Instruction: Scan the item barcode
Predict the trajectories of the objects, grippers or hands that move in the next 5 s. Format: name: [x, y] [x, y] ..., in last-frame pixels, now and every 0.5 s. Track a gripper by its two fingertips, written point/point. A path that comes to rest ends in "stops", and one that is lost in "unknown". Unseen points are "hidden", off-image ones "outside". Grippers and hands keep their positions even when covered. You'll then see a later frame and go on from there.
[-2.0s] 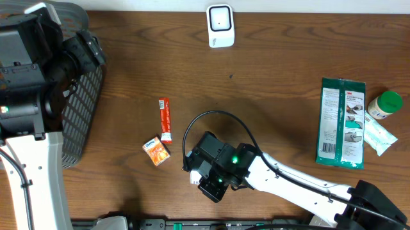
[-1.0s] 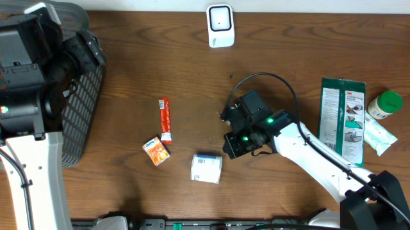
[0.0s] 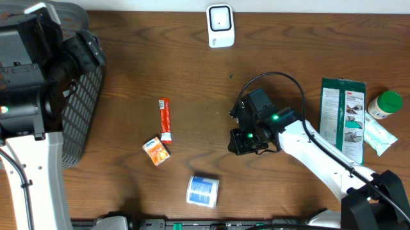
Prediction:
white tub with blue label: [202, 192] [200, 204] [199, 206] [199, 206] [199, 206] [199, 206] [201, 204] [204, 197] [206, 185] [205, 170] [210, 158]
robot's left gripper: [63, 52]/[94, 38] [63, 52]/[94, 38] [63, 52]/[94, 38] [88, 76]/[106, 68] [146, 161]/[147, 161] [165, 200]/[166, 200] [173, 203]/[174, 203] [176, 215]/[177, 215] [185, 206]/[186, 206] [189, 183]/[191, 183] [188, 160]/[190, 160]
robot's right gripper: [229, 149]/[232, 148] [221, 151]/[231, 150] [207, 178]/[232, 173] [201, 187]/[227, 183] [197, 180]/[223, 179] [201, 187]/[226, 192] [190, 181]/[211, 187] [205, 195]/[225, 204] [201, 196]/[219, 201] [200, 176]/[219, 181] [204, 165]/[224, 169]

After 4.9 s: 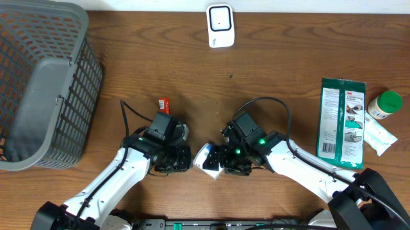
white tub with blue label: [209, 161] [215, 149] [215, 149] [211, 155] [205, 163] [196, 174] [184, 187] [174, 197] [170, 201] stops
robot's left gripper: [189, 164]/[191, 164] [190, 149]/[192, 149] [189, 141]/[192, 141] [190, 142]/[193, 141] [193, 143]/[196, 143] [194, 144]/[197, 143] [180, 141]/[183, 141] [152, 146]/[176, 147] [158, 164]/[187, 172] [153, 178]/[186, 187] [150, 190]/[182, 196]
robot's right gripper: [204, 167]/[224, 171] [203, 162]/[223, 166] [211, 151]/[238, 154] [211, 150]/[238, 153] [202, 158]/[227, 164] [196, 155]/[217, 167] [197, 154]/[220, 164] [225, 144]/[250, 153] [271, 123]/[293, 138] [275, 125]/[298, 137] [275, 125]/[298, 137]

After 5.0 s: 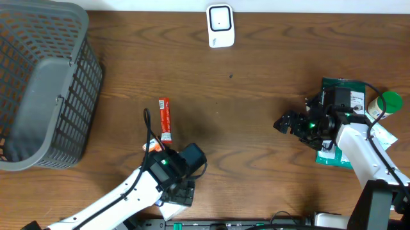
white tub with blue label: [172, 201] [176, 201] [180, 202] [189, 198] [195, 194] [190, 190] [185, 187] [186, 184] [190, 166] [180, 126] [180, 97]
robot's left gripper: [150, 190]/[182, 196] [164, 184]/[194, 195] [168, 188]/[195, 204] [177, 191]/[200, 212] [183, 189]/[205, 211] [175, 183]/[200, 202] [170, 173]/[199, 185] [169, 176]/[194, 184] [175, 156]/[202, 162] [163, 124]/[184, 113] [159, 87]/[161, 77]

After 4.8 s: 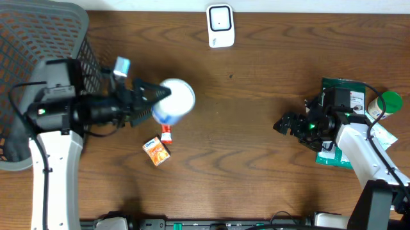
white tub with blue label: [174, 102] [190, 89] [207, 76] [224, 64] [208, 48] [192, 33] [204, 24] [220, 18] [222, 18] [223, 14] [221, 18]
robot's left gripper: [161, 103]/[168, 90] [164, 78]/[164, 69] [211, 83]/[211, 82] [215, 54]/[218, 50] [190, 45]/[204, 33] [162, 33]/[191, 27] [189, 21]/[216, 22] [204, 8]/[229, 10] stops
robot's right gripper: [275, 126]/[298, 139] [275, 125]/[298, 138] [275, 125]/[298, 138] [275, 125]/[299, 138] [287, 110]/[306, 126] [293, 91]/[310, 108] [298, 94]/[318, 113] [302, 96]/[323, 114] stops

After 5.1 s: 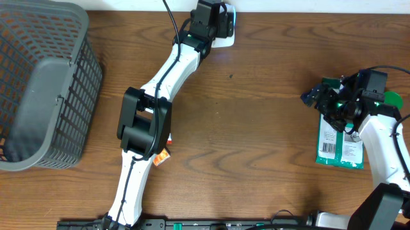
white tub with blue label: [221, 19] [253, 54] [286, 88] [322, 127] [325, 140] [309, 148] [289, 159] [268, 168] [248, 178] [229, 185] [213, 189]
robot's left gripper: [205, 15]/[229, 16] [216, 31]/[242, 32] [268, 70]/[293, 77] [317, 120]/[339, 139] [313, 129]/[332, 149] [310, 125]/[332, 148] [306, 105]/[332, 128] [209, 67]/[244, 73] [119, 71]/[159, 63] [73, 86]/[111, 70] [45, 110]/[82, 86]
robot's right gripper: [302, 96]/[323, 114] [295, 95]/[313, 113] [373, 80]/[388, 103] [397, 95]/outside [393, 98]/outside [392, 99]/outside [392, 98]/[409, 123] [337, 98]/[361, 111] [241, 114]/[269, 110] [185, 132]/[213, 121] [162, 138]/[170, 133]

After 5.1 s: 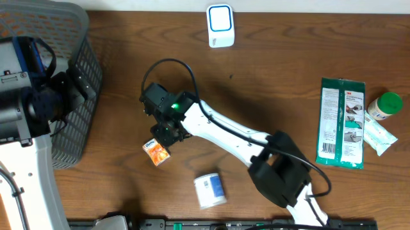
white tub with blue label: [210, 190] [197, 194] [190, 196] [189, 196] [197, 194] [203, 193] [208, 192] stops
small orange packet: [156, 151] [156, 151] [172, 136] [190, 122] [205, 114] [206, 112] [231, 92] hidden hidden hidden [220, 17]
robot's right gripper: [162, 142]/[170, 137] [155, 155]/[164, 149] [166, 132]/[166, 132] [205, 124]/[205, 124] [208, 115]/[208, 115] [211, 112]/[211, 112] [238, 91]/[238, 91] [242, 46]/[242, 46] [230, 9]/[230, 9] [223, 8]/[223, 7] [222, 19]/[222, 19]

